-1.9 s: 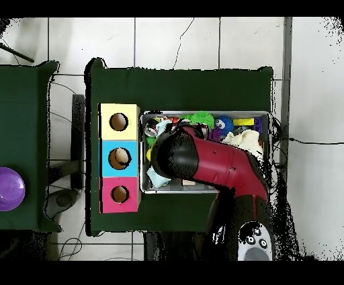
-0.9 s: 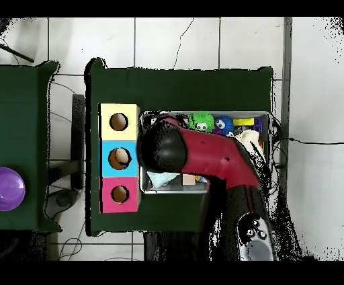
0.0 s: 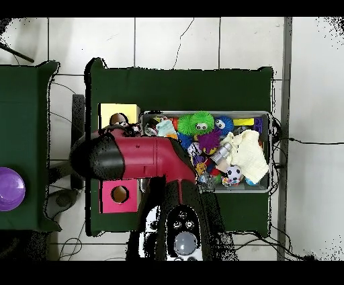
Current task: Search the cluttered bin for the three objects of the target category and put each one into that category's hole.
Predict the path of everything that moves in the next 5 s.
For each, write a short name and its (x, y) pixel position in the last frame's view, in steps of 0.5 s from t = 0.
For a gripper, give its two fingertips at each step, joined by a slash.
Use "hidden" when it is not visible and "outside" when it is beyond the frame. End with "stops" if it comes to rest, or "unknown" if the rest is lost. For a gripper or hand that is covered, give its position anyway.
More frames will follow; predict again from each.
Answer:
gripper: (129, 127)/(129, 127) (129, 127)/(129, 127) (117, 128)/(117, 128) (112, 122)/(112, 122) (112, 118)/(112, 118) (114, 117)/(114, 117) (115, 117)/(115, 117) (116, 119)/(116, 119) stops

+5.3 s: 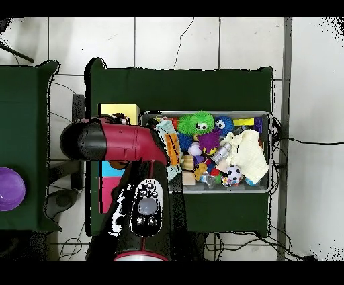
gripper: (118, 119)/(118, 119) (118, 119)/(118, 119) (120, 118)/(120, 118) (119, 115)/(119, 115) (113, 108)/(113, 108) (109, 104)/(109, 104) (111, 103)/(111, 103) (116, 99)/(116, 99) (129, 95)/(129, 95) (132, 98)/(132, 98) (132, 108)/(132, 108)

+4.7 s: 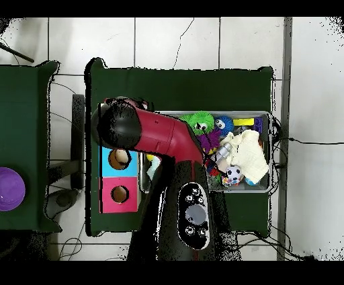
gripper: (132, 102)/(132, 102) (132, 112)/(132, 112) (127, 116)/(127, 116) (119, 118)/(119, 118) (117, 118)/(117, 118) (105, 122)/(105, 122) (105, 120)/(105, 120) (129, 112)/(129, 112) (133, 111)/(133, 111) (128, 112)/(128, 112) (128, 113)/(128, 113)

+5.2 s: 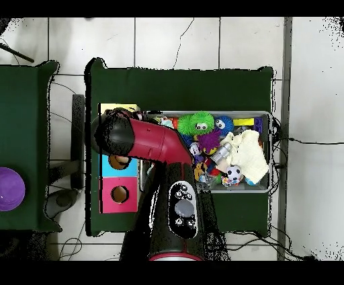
gripper: (128, 113)/(128, 113) (128, 113)/(128, 113) (128, 113)/(128, 113) (122, 112)/(134, 113) (122, 112)/(134, 113) (120, 112)/(133, 112) (132, 105)/(145, 106) (166, 103)/(178, 106) (164, 109)/(176, 111) (156, 130)/(168, 132) (157, 151)/(169, 153)

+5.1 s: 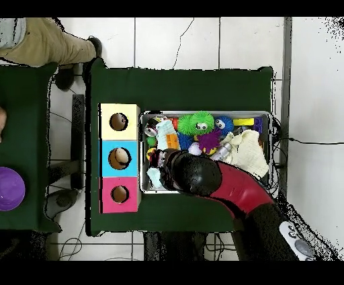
gripper: (157, 154)/(169, 155) (156, 154)/(167, 155) (163, 152)/(174, 152) (181, 150)/(191, 149) (192, 149)/(203, 149) (200, 142)/(211, 142) (212, 136)/(223, 135) (220, 138)/(230, 137) (219, 141)/(228, 139) (220, 139)/(229, 137) (220, 138)/(230, 136)

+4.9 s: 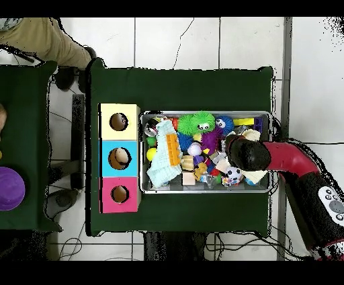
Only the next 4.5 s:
cream cloth: (248, 154) (247, 155) (246, 155) (234, 152) (207, 159) (195, 163) (197, 164) (205, 164) stops
purple spiky toy: (211, 141) (212, 141) (212, 141) (204, 141) (201, 143) stops
gripper: (220, 139)/(229, 137) (223, 137)/(224, 137) (223, 137)/(223, 137) (207, 148)/(207, 148) (173, 167)/(173, 167) (168, 182)/(168, 182) (174, 183)/(174, 183) (210, 179)/(210, 179) (218, 182)/(218, 182) (208, 177)/(208, 177)

